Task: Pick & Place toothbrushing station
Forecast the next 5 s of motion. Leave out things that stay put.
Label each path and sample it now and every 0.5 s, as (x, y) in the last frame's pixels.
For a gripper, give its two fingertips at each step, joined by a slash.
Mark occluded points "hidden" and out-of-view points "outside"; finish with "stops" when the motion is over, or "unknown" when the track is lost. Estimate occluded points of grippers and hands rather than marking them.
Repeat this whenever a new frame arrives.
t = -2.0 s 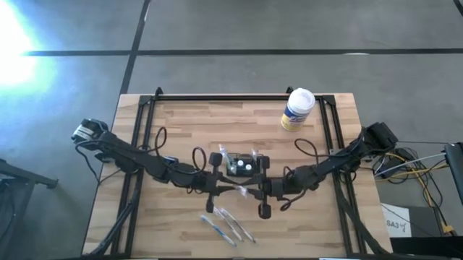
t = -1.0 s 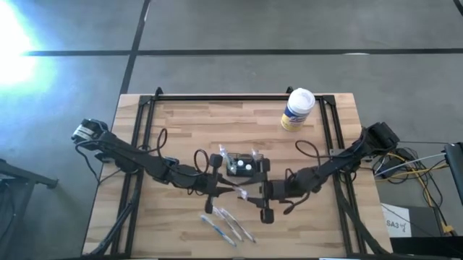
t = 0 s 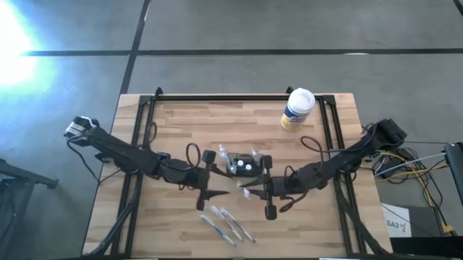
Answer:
white toothbrush with lilac cap: (243, 189) (255, 177) (258, 168) (256, 166) (255, 167) (256, 167) stops
robot's left gripper: (233, 176)/(231, 190) (196, 169)/(194, 180) (183, 167)/(182, 168) (182, 167)/(182, 169) (182, 168)/(182, 168) (182, 168)/(182, 169) (182, 168)/(182, 169) (185, 167)/(185, 167) (186, 166)/(186, 166) (186, 167)/(186, 167) (186, 169)/(186, 170)
robot's right gripper: (241, 189)/(241, 188) (253, 175)/(253, 175) (260, 160)/(261, 159) (256, 163)/(256, 162) (254, 166)/(254, 166) (254, 167)/(256, 162) (257, 167)/(260, 160) (259, 182)/(261, 178) (249, 197)/(249, 197) (238, 215)/(238, 215) (234, 224)/(234, 223)

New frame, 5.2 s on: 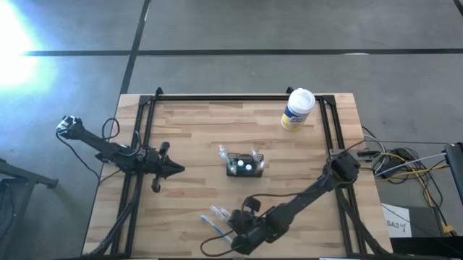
blue and white toothbrush: (218, 230) (218, 230) (218, 230) (218, 230) (218, 230) (214, 227) (209, 228) (209, 238) (214, 228) (222, 198) (223, 179)
gray and white toothbrush: (227, 223) (227, 223) (227, 223) (227, 223) (227, 223) hidden hidden (231, 214) stops
slim white toothbrush: (238, 225) (238, 225) (238, 225) (238, 225) (238, 225) hidden hidden (246, 205) stops
robot's left gripper: (186, 170)/(185, 171) (186, 171)/(185, 172) (186, 171)/(185, 172) (186, 167)/(186, 168) (186, 167)/(186, 168) (186, 167)/(186, 169) (186, 168)/(185, 169) (183, 177)/(183, 178) (182, 178)/(182, 179) (182, 167)/(182, 168) (194, 167)/(193, 174)
robot's right gripper: (232, 225)/(233, 222) (231, 224)/(235, 217) (229, 224)/(232, 216) (214, 229)/(216, 221) (215, 234)/(216, 227) (217, 225)/(217, 225) (209, 227)/(210, 227) (217, 239)/(216, 238) (211, 234)/(210, 234) (223, 192)/(223, 191) (224, 180)/(224, 179)

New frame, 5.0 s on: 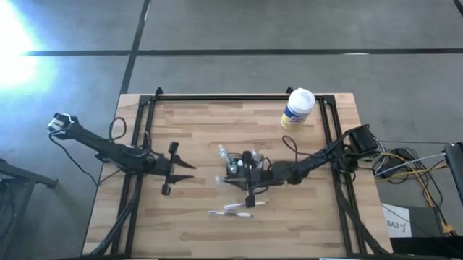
blue and white toothbrush: (223, 179) (222, 179) (220, 179) (219, 179) (216, 179) (203, 173) (201, 147) (213, 137) (224, 144) (227, 151) (230, 154)
robot's left gripper: (194, 167)/(193, 174) (209, 165)/(207, 181) (218, 169)/(216, 185) (219, 170)/(218, 177) (216, 180)/(216, 181) (201, 168)/(201, 169) (201, 142)/(201, 142) (212, 127)/(212, 127) (223, 137)/(223, 138) (228, 142)/(227, 143) (232, 147)/(231, 148)
robot's right gripper: (224, 180)/(224, 179) (220, 179)/(220, 178) (219, 178)/(219, 177) (217, 178)/(217, 177) (217, 180)/(217, 175) (227, 187)/(226, 177) (248, 193)/(248, 193) (255, 184)/(255, 184) (256, 174)/(256, 174) stops

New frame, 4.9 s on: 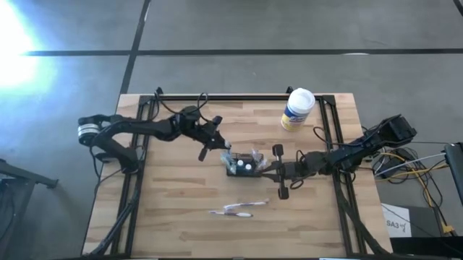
robot's left gripper: (231, 145)/(231, 146) (233, 149)/(233, 151) (233, 142)/(229, 154) (206, 136)/(199, 151) (181, 152)/(181, 153) (176, 145)/(176, 145) (181, 147)/(181, 148) stops
robot's right gripper: (256, 174)/(256, 174) (256, 173)/(256, 173) (256, 174)/(256, 174) (256, 174)/(256, 174) (255, 173)/(255, 173) (278, 155)/(278, 155) (277, 150)/(277, 150) (284, 141)/(284, 141) (285, 152)/(285, 152) (285, 163)/(285, 163) (278, 162)/(278, 162)

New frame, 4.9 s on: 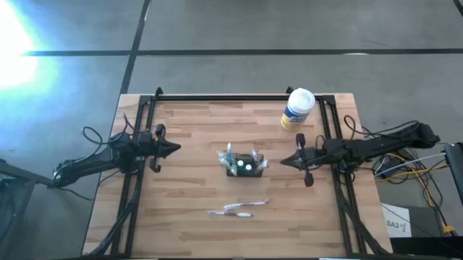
slim white toothbrush: (246, 205) (246, 205) (246, 205) (246, 205) (246, 205) (246, 205) (245, 201) (244, 195) (242, 189) (239, 179) (236, 169)
robot's left gripper: (181, 146)/(181, 147) (182, 148)/(182, 149) (182, 149)/(182, 149) (182, 149)/(182, 149) (182, 149)/(182, 149) (182, 148)/(182, 149) (182, 148)/(182, 149) (174, 155)/(174, 156) (182, 163)/(181, 165) (205, 152)/(202, 164) (226, 157)/(222, 169)
robot's right gripper: (280, 163)/(280, 163) (267, 171)/(267, 171) (262, 193)/(262, 193) (265, 206)/(265, 206) (263, 209)/(262, 203) (261, 203)/(260, 197) (263, 202)/(263, 201) (252, 198)/(252, 197) (244, 189)/(244, 188) (238, 177)/(238, 176) (236, 169)/(236, 169)

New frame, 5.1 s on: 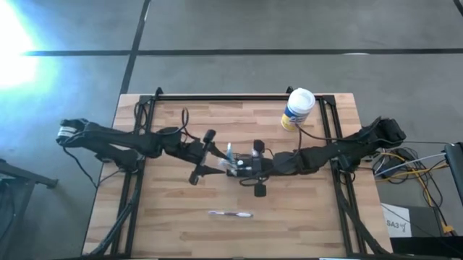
slim white toothbrush: (236, 167) (233, 165) (224, 165) (210, 175) (209, 188) (216, 184) (226, 176) (226, 158) (228, 160) (231, 162) (233, 163)
robot's left gripper: (229, 158)/(225, 170) (234, 159)/(232, 168) (232, 165)/(231, 166) (213, 170)/(212, 172) (216, 184)/(216, 185) (230, 190)/(229, 191) (237, 175)/(236, 177) (231, 155)/(230, 157) (240, 163)/(239, 165) stops
robot's right gripper: (235, 169)/(235, 168) (236, 165)/(236, 164) (236, 166)/(236, 164) (243, 165)/(243, 157) (246, 168)/(246, 168) (250, 186)/(250, 186) (264, 196)/(264, 196) (263, 172)/(263, 172) (254, 164)/(255, 158) (238, 165)/(239, 152) (240, 168)/(239, 158)

